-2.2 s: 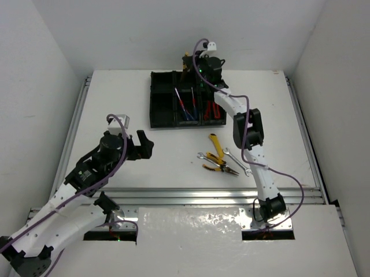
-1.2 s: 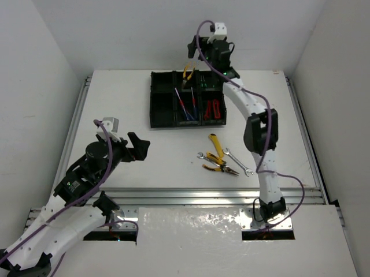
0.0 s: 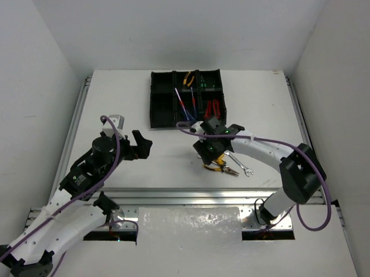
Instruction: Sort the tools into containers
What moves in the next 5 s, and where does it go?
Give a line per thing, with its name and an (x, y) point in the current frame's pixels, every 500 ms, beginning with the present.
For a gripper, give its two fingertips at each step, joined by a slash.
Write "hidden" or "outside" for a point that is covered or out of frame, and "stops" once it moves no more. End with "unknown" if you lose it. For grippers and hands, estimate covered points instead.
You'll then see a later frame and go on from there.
yellow and black long-nose pliers: (221, 167) (221, 168) (221, 170) (220, 171) (210, 143) (190, 83) (186, 71) (189, 70) (186, 78) stops
robot's right gripper: (205, 162)/(212, 156) (206, 174)/(212, 168) (207, 172)/(208, 171) (206, 166)/(206, 166) (196, 132)/(196, 132) (187, 68)/(187, 68) (185, 57)/(186, 57) (188, 61)/(188, 61) (183, 61)/(196, 58) (209, 77)/(229, 74) (220, 139)/(230, 137)

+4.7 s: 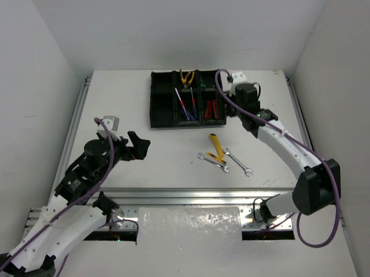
large yellow utility knife: (216, 145) (217, 145) (215, 146) (212, 147) (206, 143) (195, 149) (189, 143) (179, 121) (164, 85) (163, 78) (164, 78)
robot's left gripper: (129, 140)/(149, 141) (131, 140)/(151, 141) (131, 140)/(151, 141) (133, 140)/(152, 141) (167, 145)/(179, 143) (185, 137)/(194, 136) (189, 136)/(190, 135) (181, 112)/(182, 112) (151, 53)/(152, 52) (157, 64)/(159, 63) (158, 64)/(160, 64)
robot's right gripper: (218, 107)/(235, 104) (218, 141)/(225, 139) (214, 145)/(219, 144) (209, 146)/(212, 145) (206, 139)/(209, 138) (191, 148)/(192, 146) (187, 149)/(189, 147) (192, 143)/(209, 133) (210, 142)/(229, 135) (207, 147)/(226, 140) (205, 151)/(223, 143)

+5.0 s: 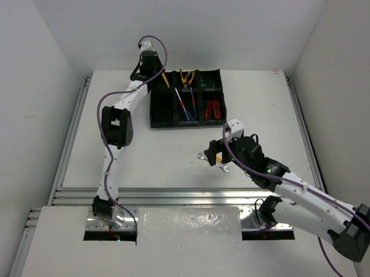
large yellow utility knife: (164, 78) (161, 84) (160, 86) (160, 86) (160, 86) (160, 86) (160, 86) hidden hidden (160, 86) (160, 86)
small yellow utility knife: (216, 158) (216, 158) (216, 158) (216, 158) (216, 157) (218, 146) (208, 148) (195, 126) (181, 103) (166, 78) (162, 78)
robot's left gripper: (158, 64)/(160, 64) (150, 67)/(162, 62) (150, 84)/(166, 78) (148, 119)/(163, 115) (151, 120)/(165, 116) (175, 133)/(187, 131) (197, 137)/(206, 136) (204, 134)/(204, 134) (195, 108)/(195, 108) (156, 50)/(156, 50) (153, 66)/(162, 63)
robot's right gripper: (205, 151)/(223, 143) (208, 152)/(226, 144) (218, 153)/(225, 149) (215, 160)/(220, 158) (216, 158)/(218, 157) (219, 147)/(219, 147) (209, 146)/(209, 146) (204, 147)/(204, 147) (205, 143)/(223, 135) (215, 147)/(234, 140) (213, 152)/(232, 145)

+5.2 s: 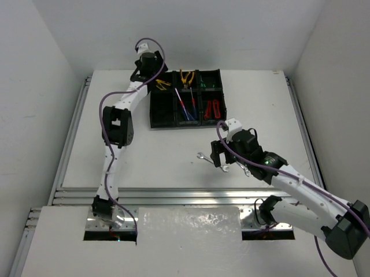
silver open-end wrench: (213, 162) (213, 162) (213, 162) (213, 164) (209, 160) (200, 150) (197, 150) (196, 146) (170, 115) (160, 104) (162, 112)
robot's left gripper: (151, 68)/(163, 63) (164, 73)/(182, 69) (144, 112)/(159, 106) (128, 124)/(146, 119) (148, 141)/(163, 137) (170, 144)/(181, 141) (190, 134)/(198, 133) (198, 132)/(198, 132) (156, 95)/(156, 95) (157, 87)/(157, 87) (155, 100)/(163, 95)
robot's right gripper: (211, 155)/(229, 147) (212, 168)/(223, 159) (210, 164)/(216, 159) (211, 162)/(211, 162) (211, 160)/(211, 160) (200, 148)/(200, 147) (196, 147)/(197, 147) (189, 148)/(199, 143) (215, 137)/(234, 135) (223, 146)/(242, 143) (228, 154)/(247, 149)

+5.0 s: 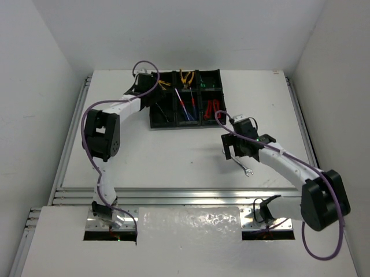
silver open-end wrench: (238, 162) (237, 162) (232, 163) (216, 157) (207, 155) (191, 137) (170, 113) (160, 105) stops
robot's left gripper: (155, 100)/(163, 95) (140, 90)/(154, 82) (150, 112)/(164, 107) (178, 139)/(189, 136) (200, 140)/(206, 140) (208, 137)/(209, 137) (163, 91)/(163, 91) (156, 89)/(156, 89) (154, 96)/(161, 91) (132, 83)/(147, 74) (136, 125)/(154, 120)
robot's right gripper: (228, 154)/(247, 149) (230, 162)/(240, 159) (231, 161)/(231, 161) (215, 154)/(215, 154) (205, 152)/(205, 152) (200, 153)/(205, 150) (211, 148)/(228, 140) (214, 152)/(231, 144) (213, 152)/(231, 144) (223, 151)/(242, 146) (241, 150)/(263, 147)

